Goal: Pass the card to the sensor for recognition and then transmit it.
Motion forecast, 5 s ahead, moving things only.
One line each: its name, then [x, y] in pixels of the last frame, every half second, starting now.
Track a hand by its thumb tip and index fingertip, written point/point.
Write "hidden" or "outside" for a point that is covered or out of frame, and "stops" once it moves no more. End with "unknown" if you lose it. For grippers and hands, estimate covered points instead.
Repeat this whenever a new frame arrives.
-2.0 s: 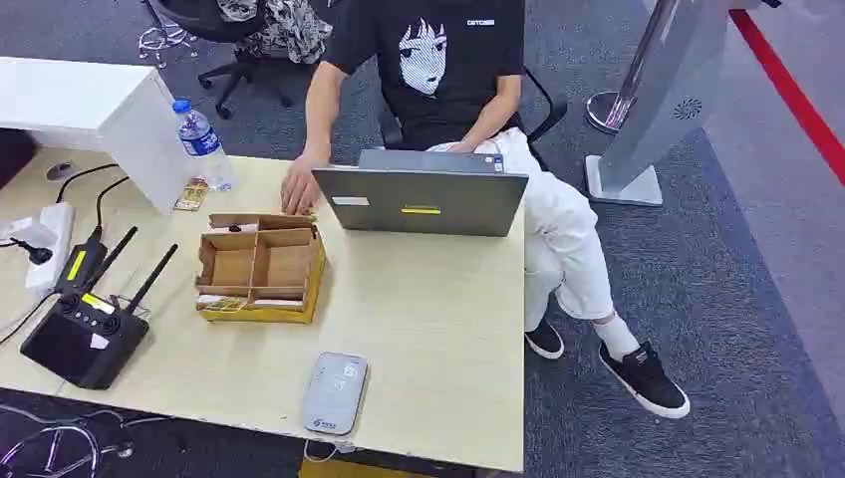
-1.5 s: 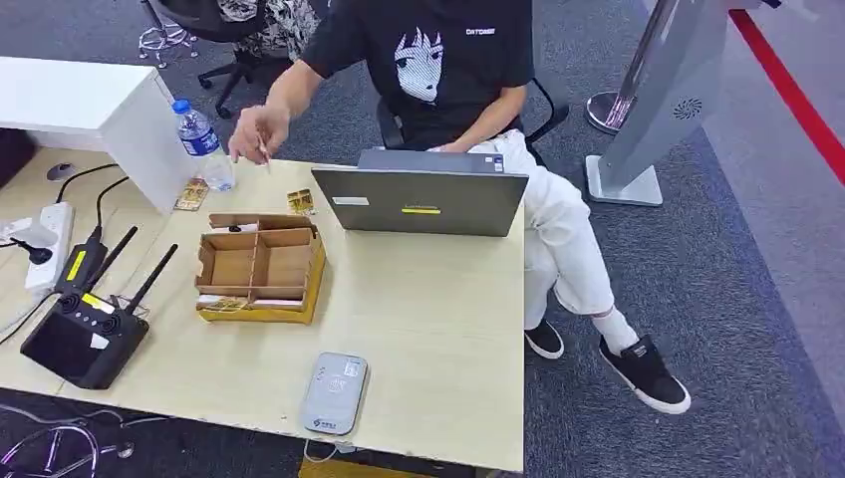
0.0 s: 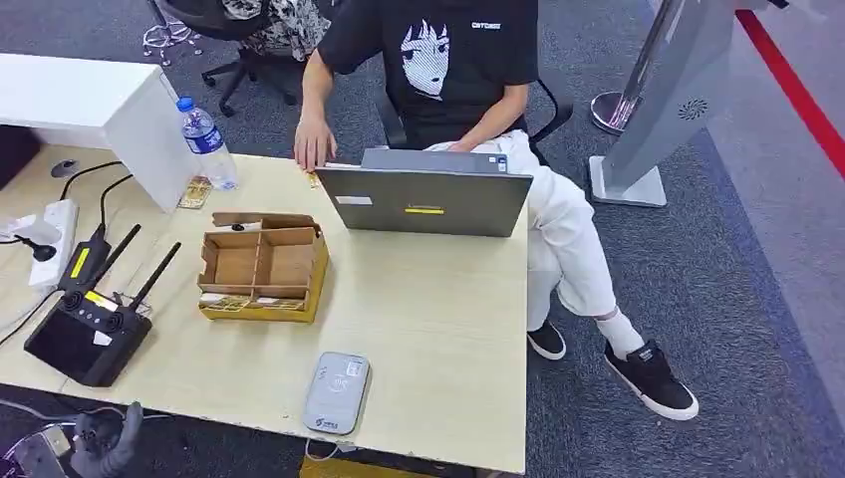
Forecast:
yellow printed card: [312, 176] [302, 133] [272, 128] [247, 186] [259, 218] [272, 221] [305, 264] [346, 315] [364, 350] [354, 368] [362, 304]
human hand on the left: [321, 165]/[310, 170] [300, 118]/[292, 125] [269, 108]/[263, 120] [250, 162]/[240, 169] [273, 195]/[261, 198] [271, 192]/[259, 193] [243, 175]/[231, 180] [231, 199]/[222, 204] stops
left robot hand: [136, 405]/[82, 419] [91, 358]/[33, 383] [170, 292]/[96, 244] [214, 267]/[178, 176] [261, 241]/[245, 167] [268, 229]/[271, 215] [305, 269]/[307, 256] [346, 320]/[351, 308] [365, 353]/[370, 341] [358, 370]/[362, 358] [363, 308]/[367, 297]

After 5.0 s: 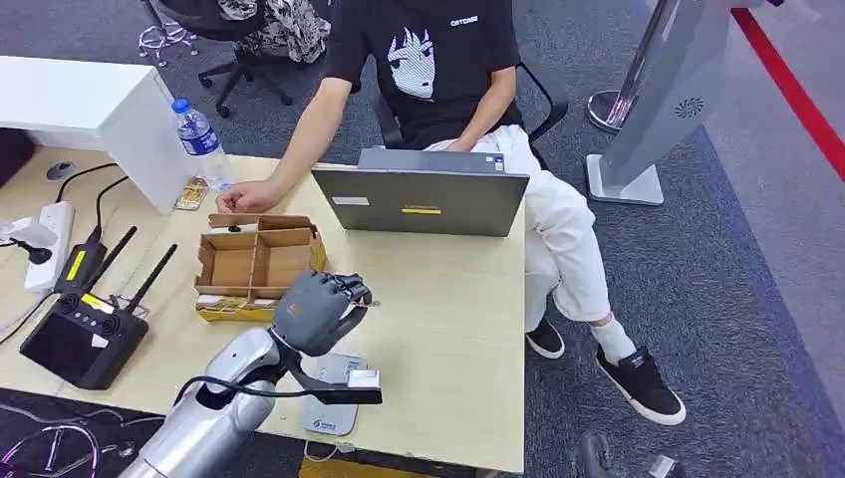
yellow printed card: [362, 304] [358, 284] [330, 239] [271, 202] [261, 184] hidden hidden [302, 206] stops
human hand on the left: [230, 201]/[222, 207] [284, 207]/[265, 213] [287, 210]/[269, 217] [283, 207]/[267, 209] [268, 184]/[259, 195] [296, 207]/[279, 211] stops
left robot hand: [363, 308]/[367, 297] [359, 288]/[363, 276] [329, 244]/[330, 231] [271, 207]/[269, 194] [279, 227]/[267, 157] [313, 267]/[305, 191] [306, 292]/[313, 223] [300, 318]/[321, 254] [295, 327]/[315, 261] [291, 325]/[309, 273] [288, 317]/[302, 289]

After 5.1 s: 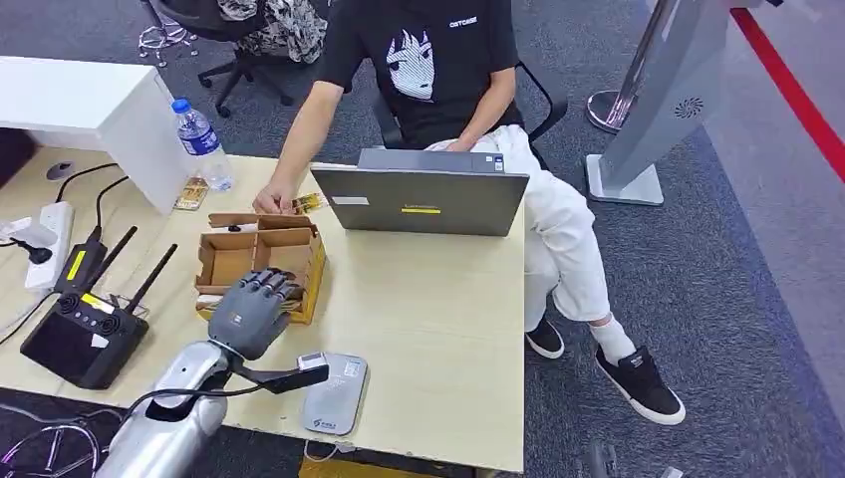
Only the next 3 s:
yellow and white card: [280, 302] hidden hidden hidden [224, 96] hidden hidden
human hand on the left: [289, 209]/[276, 213] [289, 209]/[276, 213] [289, 209]/[276, 213] [250, 142]/[231, 156] [234, 112]/[211, 130] [298, 204]/[280, 209] [313, 199]/[302, 209]
left robot hand: [288, 316]/[301, 292] [286, 265]/[294, 246] [285, 215]/[287, 199] [246, 180]/[223, 125] [197, 153]/[140, 83] [125, 158]/[11, 156] outside
right robot hand: [584, 467]/[601, 442] [583, 467]/[600, 442] [582, 466]/[599, 441] [573, 457]/[589, 432] [565, 451]/[582, 426] [565, 453]/[582, 428] [557, 446]/[572, 416]

